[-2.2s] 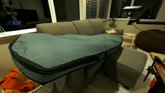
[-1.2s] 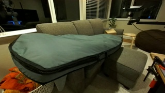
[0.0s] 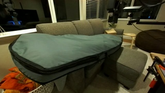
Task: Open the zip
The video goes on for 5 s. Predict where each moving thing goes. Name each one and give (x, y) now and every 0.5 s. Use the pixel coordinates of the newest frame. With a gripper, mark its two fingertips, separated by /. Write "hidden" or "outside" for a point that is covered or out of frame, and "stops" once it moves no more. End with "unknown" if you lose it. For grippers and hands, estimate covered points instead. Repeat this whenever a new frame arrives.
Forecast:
robot gripper: (111, 23)/(115, 22) (110, 27)/(115, 26) (111, 30)/(116, 29) (110, 36)/(116, 34) (109, 42)/(115, 40) (108, 49)/(115, 46) (108, 54)/(115, 50) (108, 56)/(115, 52) (108, 58)/(115, 54) (108, 59)/(114, 55) (105, 58)/(112, 54)

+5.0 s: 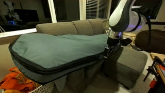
robot gripper: (105, 58)/(112, 54) (102, 58)/(108, 55) (99, 59)/(105, 56) (97, 60)/(104, 57) (95, 61)/(102, 59) (97, 61)/(99, 61) (99, 62)/(100, 61) (98, 62)/(102, 61) (97, 62)/(102, 61) stops

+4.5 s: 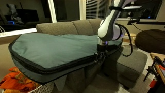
robot gripper: (96, 63)/(103, 61) (97, 63)/(102, 62) (99, 64)/(101, 63) (101, 65)/(102, 64) (100, 64)/(103, 63) (98, 62)/(104, 61) (96, 60)/(103, 59) (96, 60)/(103, 58) (96, 60)/(103, 59) (97, 61)/(103, 59) (97, 61)/(103, 60)

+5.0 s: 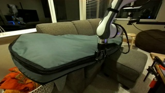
robot gripper: (97, 61)/(103, 60) (96, 62)/(102, 60) (96, 62)/(102, 60) (98, 62)/(103, 61) (99, 62)/(102, 62) (99, 62)/(102, 62) (99, 62)/(102, 62) (99, 63)/(102, 62) (100, 63)/(102, 62) stops

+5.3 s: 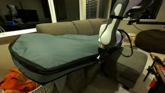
black zipper pull: (100, 61) (99, 61) (98, 61) (98, 61) (97, 61) (96, 62) (94, 62) (93, 62) (92, 63) (89, 64) (87, 65)
robot gripper: (100, 64)/(101, 63) (99, 63)/(100, 63) (98, 63)/(99, 62) (98, 63)/(99, 62) (97, 63)/(98, 62) (95, 63)/(96, 63) (93, 64)/(94, 63) (92, 64)/(93, 64) (91, 65)/(92, 64) (88, 66)/(89, 66) (85, 67)/(86, 67)

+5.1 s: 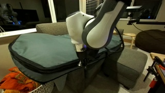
black zipper pull: (87, 65) (84, 66) (82, 66) (81, 66) (80, 67) (79, 68) (78, 68) (77, 67) (77, 67) (77, 67) hidden
robot gripper: (85, 67)/(86, 67) (83, 68)/(84, 68) (81, 68)/(82, 68) (79, 68)/(80, 68) (78, 69)/(79, 69) (77, 70)/(78, 69) (76, 70)/(77, 69) (76, 69)/(77, 68) (76, 69)/(77, 68) (73, 74)/(74, 73) (68, 83)/(69, 82)

